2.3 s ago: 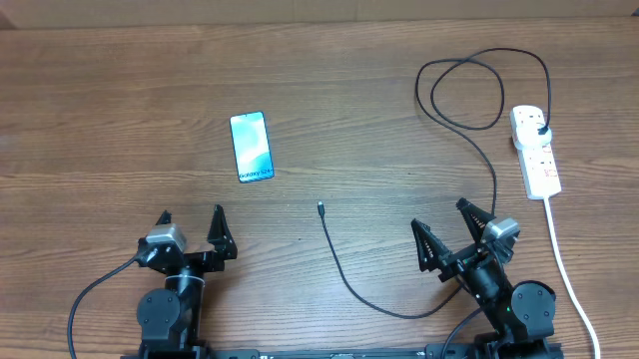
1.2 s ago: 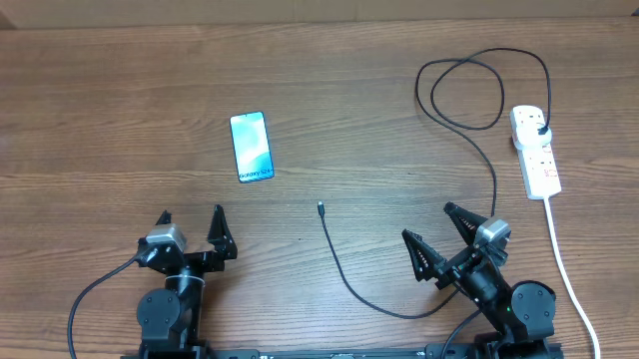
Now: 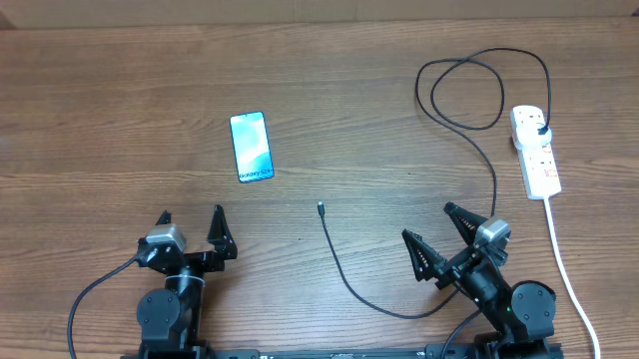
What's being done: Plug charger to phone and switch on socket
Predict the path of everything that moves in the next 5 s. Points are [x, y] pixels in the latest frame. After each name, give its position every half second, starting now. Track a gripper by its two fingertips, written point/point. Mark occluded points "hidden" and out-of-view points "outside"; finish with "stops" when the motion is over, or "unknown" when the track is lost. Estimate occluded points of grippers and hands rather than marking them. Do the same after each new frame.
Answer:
robot's left gripper: [169, 214]/[218, 207] [169, 214]/[218, 207] [169, 214]/[218, 207] [169, 214]/[218, 207] [169, 214]/[218, 207] [170, 213]/[219, 207] [181, 210]/[233, 213] [177, 190]/[231, 190] [209, 168]/[258, 169] [233, 179]/[276, 179] [234, 173]/[284, 176]

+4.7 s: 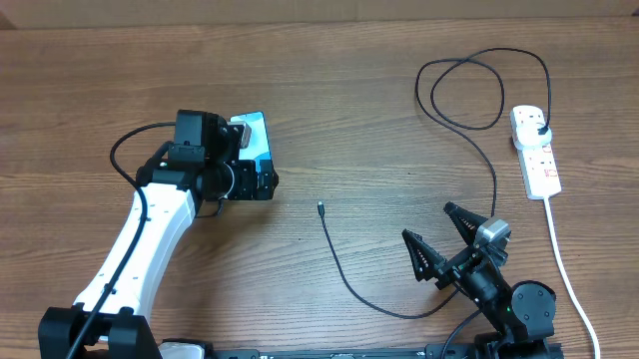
robot's left gripper: [233, 181]/[276, 180] [233, 159]/[284, 157] [240, 153]/[288, 147] [232, 148]/[277, 139] [236, 152]/[280, 148] [234, 156]/[278, 152] [231, 150]/[274, 145] [230, 146]/[272, 139] [231, 143]/[274, 136] [231, 146]/[274, 140] [231, 153]/[273, 147]

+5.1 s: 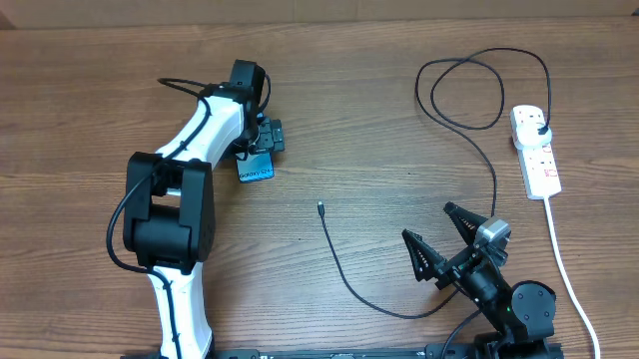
blue-screen smartphone: [252, 147] [251, 147] [251, 148] [251, 148] [251, 148] [251, 148] [253, 152] [261, 159] [276, 161] [291, 163] [296, 161]
robot's left gripper: [232, 153]/[274, 146] [233, 154]/[272, 148] [234, 156]/[270, 150] [236, 156]/[269, 150] [236, 156]/[268, 150] [236, 156]/[268, 150] [237, 162]/[269, 156] [248, 165]/[279, 157] [276, 170]/[308, 160] [283, 170]/[314, 158] [285, 167]/[316, 155]
robot's right gripper: [407, 233]/[445, 207] [407, 233]/[445, 207] [407, 233]/[445, 207] [407, 233]/[445, 207] [407, 233]/[445, 207] [407, 233]/[445, 207] [407, 233]/[445, 207] [407, 233]/[445, 207] [406, 234]/[444, 207] [399, 254]/[414, 228] [392, 238]/[407, 227]

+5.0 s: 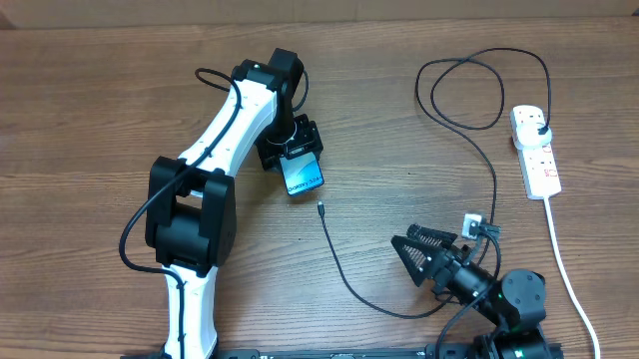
blue-screen smartphone: [296, 162] [296, 161] [298, 160] [305, 160] [308, 178] [311, 185] stops
robot's left gripper: [284, 168]/[316, 155] [285, 167]/[316, 154] [288, 167]/[319, 154] [296, 168]/[325, 151] [317, 158]/[317, 158] [287, 173]/[327, 150] [301, 185]/[344, 168] [305, 198]/[344, 176] [307, 210]/[343, 186] stops
robot's right gripper: [394, 239]/[409, 228] [346, 208]/[372, 206] [313, 178]/[339, 181] [310, 176]/[333, 182] [317, 170]/[336, 178] [335, 168]/[366, 179] [394, 173]/[432, 185] [415, 185]/[456, 197] stops

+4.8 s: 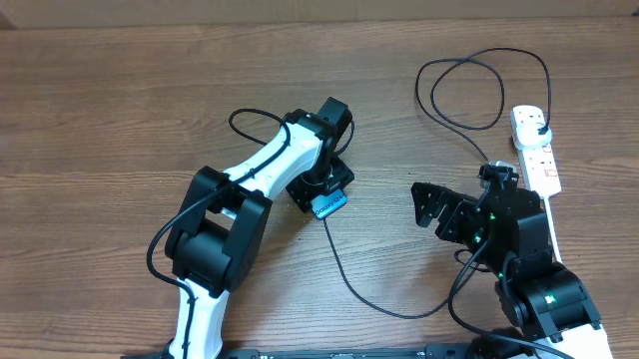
blue-screen smartphone: [315, 185] [315, 185] [315, 185] [328, 164] [330, 153] [330, 150] [330, 150] [331, 151] [332, 153] [355, 154] [363, 166]
robot's left gripper: [311, 207]/[339, 188] [312, 207]/[339, 188] [312, 207]/[340, 188] [326, 185]/[354, 166] [328, 172]/[355, 151] [331, 169]/[358, 147] [331, 170]/[358, 148] [332, 169]/[359, 147] [327, 169]/[364, 142] [283, 147]/[327, 124] [270, 170]/[310, 148]
robot's right gripper: [415, 189]/[456, 199] [415, 189]/[456, 199] [415, 189]/[456, 199] [395, 189]/[435, 196] [363, 182]/[397, 187] [342, 175]/[369, 180] [343, 160]/[360, 168] [343, 160]/[343, 160] [343, 161]/[343, 161] [367, 162]/[367, 162] [378, 175]/[378, 175]

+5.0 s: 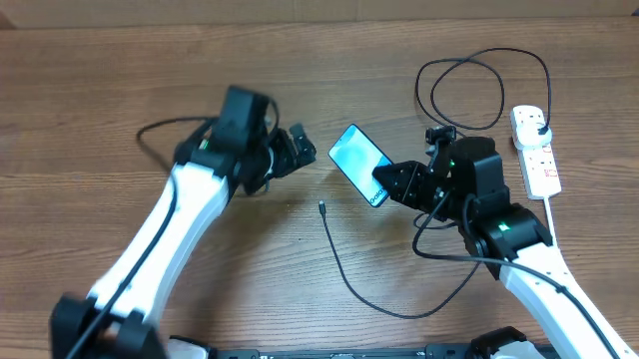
blue-screen smartphone: [363, 166] [336, 162] [310, 158] [302, 156] [296, 157] [291, 159] [286, 162] [277, 164] [274, 164] [274, 161] [283, 157]
robot's left gripper: [270, 170]/[310, 148] [268, 183]/[295, 169] [276, 171]/[297, 166] [281, 161]/[297, 153] [284, 151]/[293, 144] stops
robot's right gripper: [378, 175]/[378, 175] [367, 175]/[367, 175] [327, 168]/[327, 168] [318, 169]/[318, 169] [318, 165]/[318, 165] [313, 165]/[313, 165] [308, 173]/[308, 173] [298, 178]/[298, 178] [296, 176]/[296, 176] [297, 173]/[297, 173] [305, 168]/[305, 168]

